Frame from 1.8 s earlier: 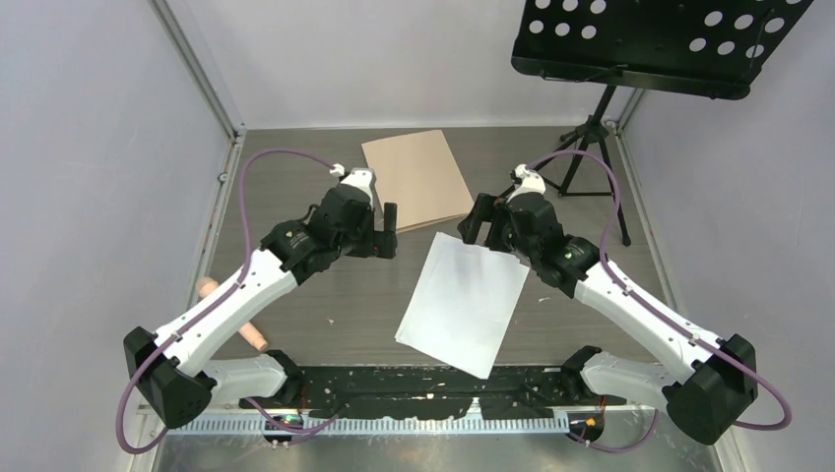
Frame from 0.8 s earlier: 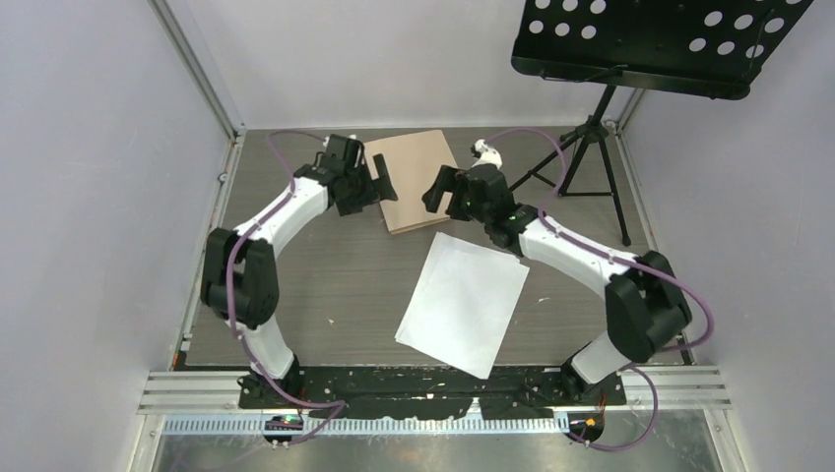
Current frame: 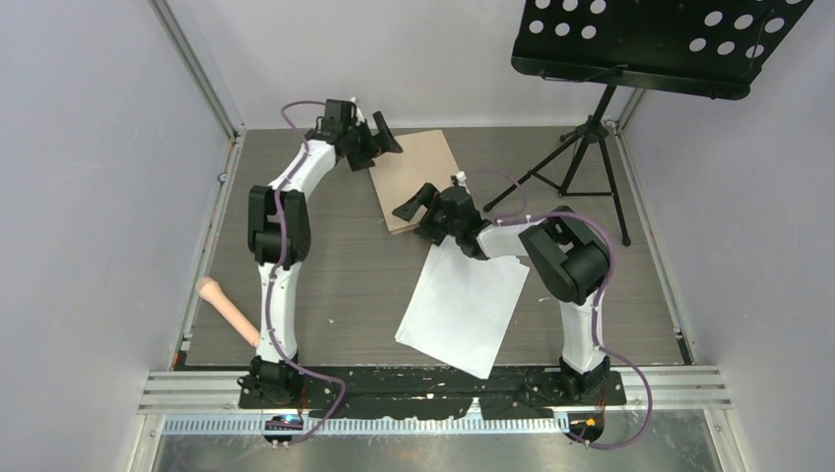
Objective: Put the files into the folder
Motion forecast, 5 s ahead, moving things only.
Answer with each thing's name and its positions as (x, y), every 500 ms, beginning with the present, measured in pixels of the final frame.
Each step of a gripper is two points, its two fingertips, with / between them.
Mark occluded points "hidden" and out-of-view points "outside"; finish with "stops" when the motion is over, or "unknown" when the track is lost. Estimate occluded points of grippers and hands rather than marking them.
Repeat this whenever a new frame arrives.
tan folder with metal clip: (417, 180) (417, 180) (417, 180) (418, 175) (420, 166) (410, 182) (397, 195) (394, 197) (391, 201) (387, 205) (377, 214)
robot's left gripper: (376, 163)/(401, 149) (381, 168)/(404, 154) (382, 170)/(405, 155) (383, 172)/(405, 156) (368, 161)/(393, 144) (308, 154)/(341, 132) (296, 190)/(331, 169) (299, 193)/(330, 172) (315, 200)/(325, 194) (290, 228)/(315, 217) (275, 242)/(298, 232)
robot's right gripper: (393, 213)/(414, 230) (392, 207)/(408, 226) (397, 204)/(409, 224) (409, 208)/(412, 216) (413, 204)/(414, 204) (386, 217)/(387, 216) (379, 238)/(380, 237) (380, 239)/(381, 238) (368, 263)/(392, 240) (372, 275)/(403, 247) (371, 203)/(396, 193)

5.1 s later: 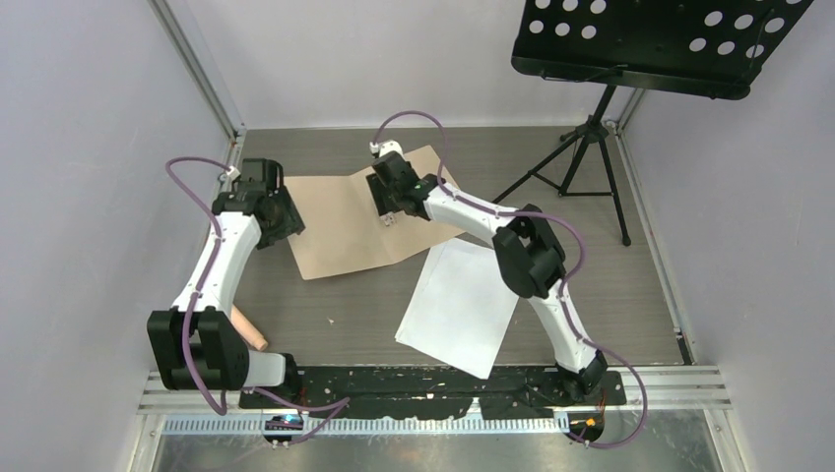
tan folder with metal clip: (374, 216) (374, 219) (374, 220) (377, 232) (383, 252) (384, 262) (382, 266) stops
robot's left gripper: (274, 241)/(296, 231) (279, 236)/(297, 226) (302, 215)/(319, 205) (333, 215)/(352, 203) (362, 220)/(380, 208) (375, 228)/(385, 222) (375, 231)/(377, 230) (377, 239)/(377, 239) stops
robot's right gripper: (380, 206)/(402, 197) (379, 224)/(399, 215) (385, 222)/(395, 218) (392, 233)/(402, 228) (401, 254)/(411, 249) (396, 262)/(406, 257) (385, 275)/(407, 264) (389, 263)/(400, 259) (394, 270)/(400, 268) stops

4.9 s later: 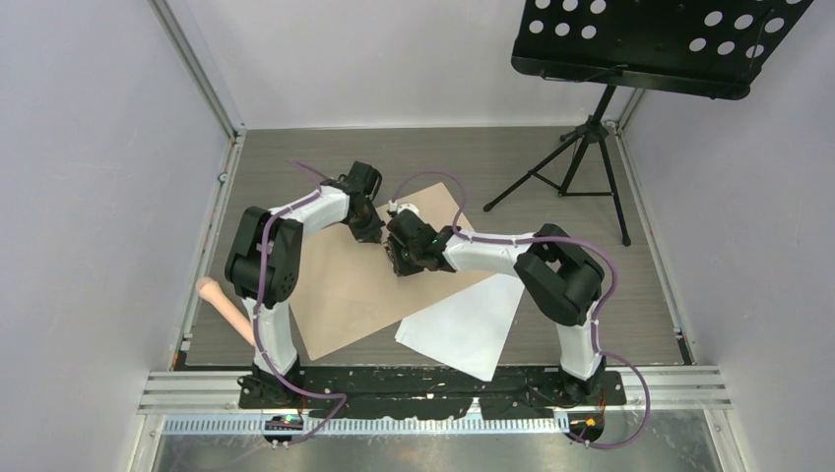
tan folder with metal clip: (385, 270) (386, 270) (386, 270) (386, 270) (386, 270) (387, 269) (387, 269) (388, 267) (389, 257) stops
robot's left gripper: (378, 241)/(378, 241) (379, 242)/(379, 242) (379, 242)/(379, 242) (379, 242)/(379, 241) (379, 242)/(379, 242) (379, 242)/(379, 242) (378, 241)/(378, 241) (378, 241)/(378, 241) (376, 244)/(384, 241) (383, 232)/(393, 227) (391, 231)/(397, 229)

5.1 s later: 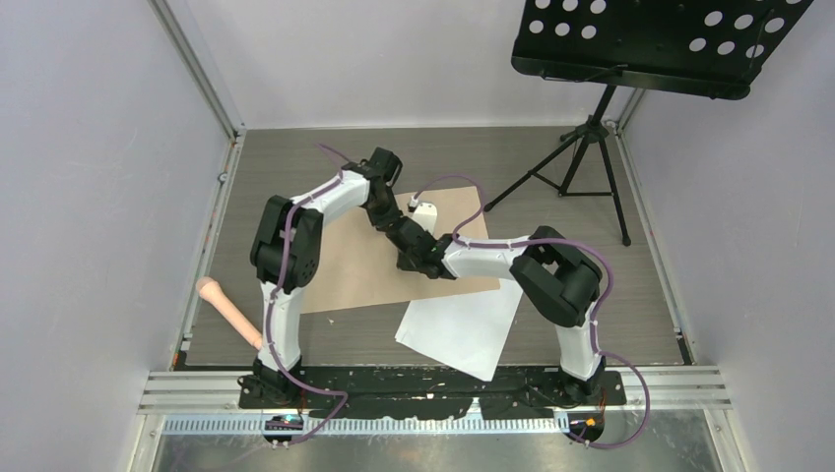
robot's left gripper: (393, 232)/(397, 230) (393, 233)/(393, 233) (394, 235)/(394, 235) (391, 239)/(391, 239) (386, 219)/(400, 215) (348, 208)/(365, 201) (341, 242)/(366, 233) (375, 294)/(401, 296) (401, 330)/(424, 338) (403, 336)/(425, 343) (407, 344)/(424, 348)
robot's right gripper: (406, 259)/(408, 259) (409, 257)/(412, 257) (420, 255)/(422, 255) (445, 254)/(449, 253) (408, 252)/(417, 251) (381, 264)/(385, 263) (378, 219)/(381, 218) (404, 218)/(428, 219) (480, 305)/(508, 314) stops

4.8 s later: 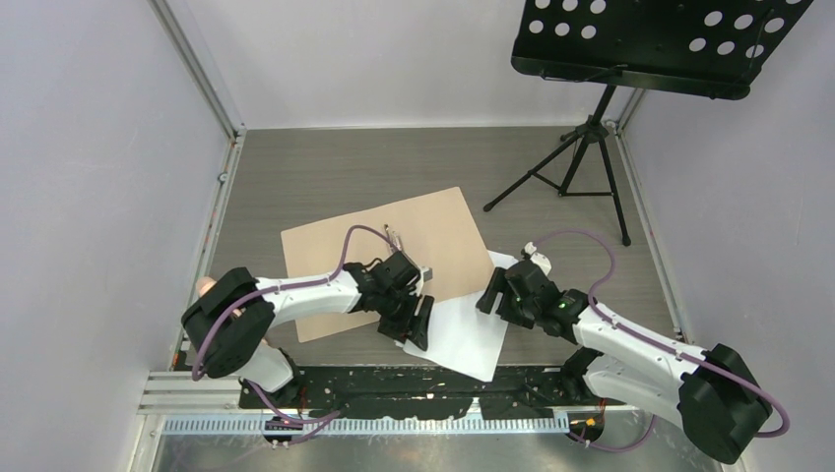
white paper sheet: (461, 309) (461, 310) (461, 311) (461, 311) (466, 313) (466, 306) (432, 268) (406, 260) (401, 271) (401, 274) (390, 275)
robot's left gripper: (406, 341)/(426, 347) (403, 344)/(415, 345) (403, 349)/(414, 348) (408, 354)/(414, 353) (418, 342)/(418, 342) (438, 292)/(438, 292) (430, 214)/(431, 214) (349, 260)/(349, 260) (348, 279)/(348, 279) (351, 282)/(351, 282) (352, 298)/(352, 298)
robot's right gripper: (478, 305)/(505, 315) (478, 305)/(504, 315) (478, 305)/(504, 315) (478, 305)/(504, 315) (484, 307)/(512, 317) (489, 245)/(524, 258) (500, 257)/(528, 279) (449, 290)/(472, 313) (423, 290)/(444, 313) (409, 291)/(425, 315) (417, 281)/(423, 294)

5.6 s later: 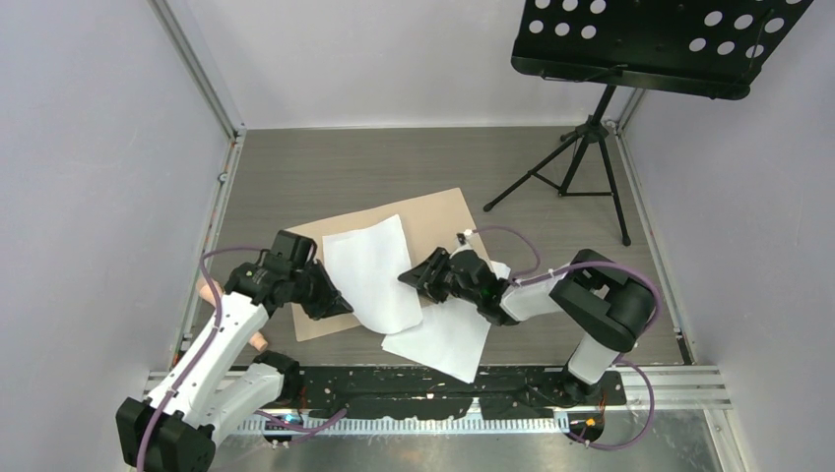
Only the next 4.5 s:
white paper sheet: (373, 274) (368, 254) (363, 232) (358, 209) (353, 227) (355, 231) (363, 220) (370, 218) (375, 224) (380, 231)
robot's left gripper: (350, 308)/(350, 308) (348, 319)/(348, 318) (328, 313)/(357, 294) (309, 296)/(336, 270) (302, 286)/(325, 256) (296, 285)/(317, 255) (306, 288)/(326, 267) (296, 293)/(320, 268) stops
robot's right gripper: (399, 277)/(407, 285) (393, 291)/(404, 295) (395, 267)/(396, 267) (379, 221)/(380, 221) (376, 240)/(377, 239) (380, 237)/(381, 237) (391, 226)/(392, 226) (398, 238)/(398, 237) (404, 247)/(404, 247) (409, 242)/(410, 242)

